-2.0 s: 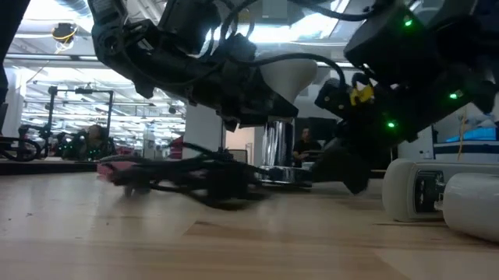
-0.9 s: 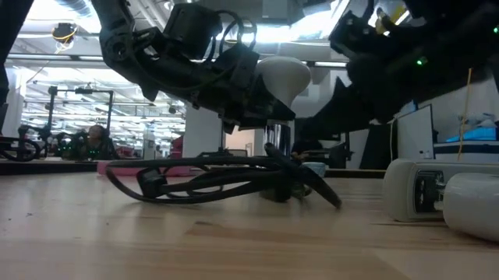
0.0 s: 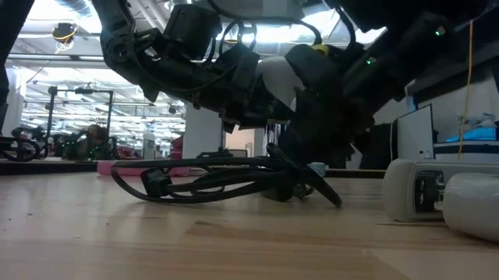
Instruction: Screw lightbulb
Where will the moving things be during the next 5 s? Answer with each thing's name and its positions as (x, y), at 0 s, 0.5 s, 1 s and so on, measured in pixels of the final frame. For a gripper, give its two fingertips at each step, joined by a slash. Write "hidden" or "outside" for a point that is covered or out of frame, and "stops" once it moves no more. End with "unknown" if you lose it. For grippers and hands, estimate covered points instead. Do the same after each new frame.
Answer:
bundled black power cord: (228, 177) (191, 176) (193, 175) (195, 175) (225, 177) (263, 179) (329, 185) (348, 185) (355, 184) (368, 181) (377, 179)
robot's right gripper: (277, 158)/(289, 166) (264, 176)/(277, 187) (261, 173)/(275, 185) (278, 183)/(291, 189) (293, 190)/(306, 193) (297, 188)/(308, 186) (321, 145)/(327, 143) (319, 154)/(324, 155) (326, 183)/(331, 180) (333, 176)/(337, 172) (346, 180)/(349, 174)

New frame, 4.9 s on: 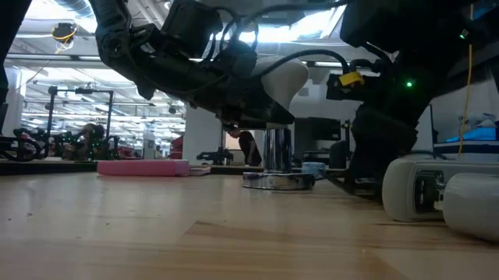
white light bulb: (280, 86) (280, 79) (281, 73) (282, 65) (281, 64) (281, 64) (280, 71) (281, 75) (280, 79) (279, 83) (279, 84)
chrome lamp socket base: (278, 163) (281, 159) (284, 155) (288, 149) (288, 147) (287, 146) (284, 154) (284, 158) (282, 160) stops
bundled black power cord: (378, 179) (374, 177) (370, 175) (362, 173) (355, 173) (353, 173) (353, 173) (353, 173) (352, 173) (351, 173) (340, 172)
robot's left gripper: (286, 128)/(291, 123) (286, 128)/(291, 123) (290, 120)/(295, 115) (296, 108)/(299, 101) (297, 105)/(300, 98) (296, 107)/(299, 100) (294, 115)/(297, 109) (291, 118)/(296, 112) stops
robot's right gripper: (348, 183)/(351, 177) (340, 167)/(340, 166) (336, 157)/(336, 157) (320, 151)/(320, 150) (315, 154)/(315, 152) (317, 168)/(316, 163) (320, 171)/(316, 159) (331, 147)/(327, 140) (309, 175)/(306, 164) (307, 177)/(307, 173) (310, 168)/(311, 167)

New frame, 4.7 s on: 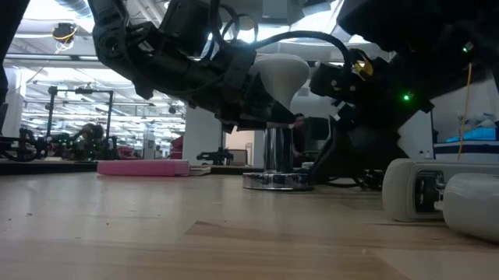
chrome lamp socket base: (278, 164) (280, 161) (282, 158) (283, 156) (283, 156) (284, 156) (284, 156) (283, 155) (282, 154) stops
bundled black power cord: (351, 173) (333, 172) (315, 170) (304, 169) (303, 169) (303, 170) (302, 170) (295, 170) (279, 170) (258, 170) (238, 170)
robot's left gripper: (288, 124)/(293, 118) (291, 121)/(295, 114) (290, 120)/(295, 113) (290, 119)/(295, 112) (290, 118)/(296, 111) (290, 118)/(295, 112) (290, 119)/(295, 112) (291, 117)/(296, 110) (293, 115)/(297, 107) (292, 115)/(297, 107) (290, 119)/(295, 111)
robot's right gripper: (312, 178)/(312, 176) (308, 168)/(308, 166) (317, 138)/(317, 137) (308, 139)/(307, 138) (303, 153)/(303, 151) (305, 162)/(304, 159) (298, 162)/(294, 150) (310, 168)/(306, 155) (306, 159)/(307, 146) (312, 176)/(311, 164) (322, 149)/(319, 140)

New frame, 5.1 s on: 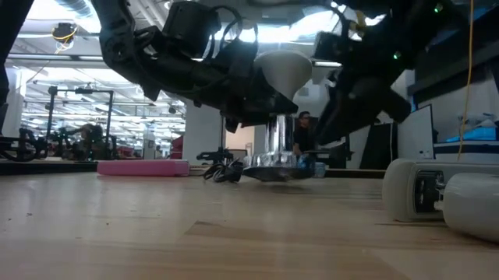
chrome lamp socket base: (279, 153) (277, 152) (276, 151) (276, 150) (278, 149) (279, 148) (280, 148) (281, 148) (281, 148) (283, 148) (285, 144)
bundled black power cord: (234, 170) (214, 170) (194, 170) (188, 170) (186, 170) (185, 170) (186, 171) (187, 172) (191, 173) (192, 173) (198, 172)
robot's left gripper: (290, 117)/(296, 109) (291, 114)/(296, 106) (291, 115)/(296, 106) (291, 116)/(296, 107) (291, 113)/(296, 105) (292, 111)/(297, 102) (291, 114)/(297, 105) (293, 113)/(298, 103) (291, 114)/(296, 105) (292, 113)/(297, 103) (294, 106)/(299, 96)
robot's right gripper: (320, 143)/(316, 136) (305, 167)/(302, 158) (302, 161)/(302, 150) (311, 166)/(310, 155) (304, 140)/(302, 130) (291, 157)/(293, 145) (312, 168)/(317, 157) (316, 163)/(323, 154) (321, 141)/(323, 130) (306, 133)/(306, 123) (296, 140)/(298, 128)

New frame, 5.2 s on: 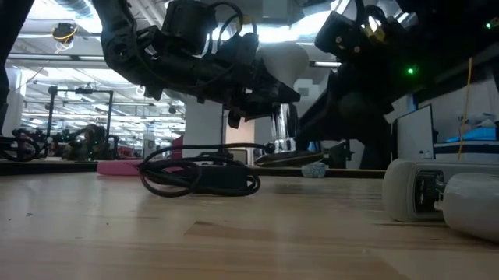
white light bulb: (281, 69) (278, 76) (279, 75) (278, 75) (278, 74) (278, 75) (277, 76) (276, 78) (275, 79) (278, 83) (279, 86)
chrome lamp socket base: (286, 142) (286, 149) (287, 146) (288, 145) (288, 143) (289, 143) (289, 144) (290, 145) (291, 145) (288, 152) (285, 157)
bundled black power cord: (202, 172) (229, 174) (239, 176) (247, 177) (248, 177) (250, 176) (276, 177) (303, 177) (326, 178) (355, 181) (370, 183)
robot's left gripper: (294, 105)/(299, 96) (292, 110)/(298, 101) (294, 108)/(299, 98) (291, 111)/(297, 102) (291, 110)/(297, 100) (291, 111)/(296, 102) (291, 110)/(296, 101) (290, 111)/(296, 102) (291, 112)/(297, 102) (288, 123)/(294, 113) (286, 126)/(292, 117)
robot's right gripper: (298, 138)/(300, 126) (313, 150)/(316, 137) (316, 144)/(320, 132) (298, 129)/(300, 116) (293, 141)/(293, 127) (272, 137)/(276, 127) (287, 149)/(291, 139) (308, 153)/(311, 141) (333, 150)/(336, 136) (334, 147)/(336, 133) (338, 149)/(338, 137)

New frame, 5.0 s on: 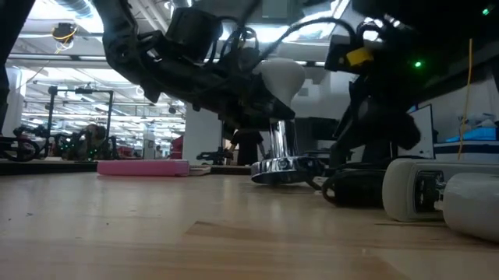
white light bulb: (279, 86) (278, 88) (278, 88) (278, 87) (278, 85) (276, 90) (275, 95) (273, 99) stops
chrome lamp socket base: (285, 157) (285, 158) (285, 158) (286, 158) (288, 157) (284, 159) (279, 161) (273, 164) stops
bundled black power cord: (370, 183) (370, 181) (368, 180) (372, 177) (374, 167) (374, 161) (370, 164) (362, 175) stops
robot's left gripper: (286, 126)/(292, 117) (285, 126)/(291, 118) (286, 126)/(292, 117) (287, 125)/(293, 116) (288, 124)/(294, 115) (284, 126)/(291, 119) (280, 128)/(287, 124) (277, 135)/(286, 130) (270, 133)/(280, 126) (226, 140)/(233, 135) (186, 95)/(188, 80)
robot's right gripper: (338, 149)/(338, 137) (325, 157)/(325, 146) (324, 169)/(325, 155) (330, 174)/(331, 160) (323, 169)/(325, 155) (319, 156)/(319, 142) (332, 171)/(326, 159) (328, 165)/(323, 153) (336, 160)/(330, 148) (347, 135)/(339, 125) (346, 50)/(341, 47)

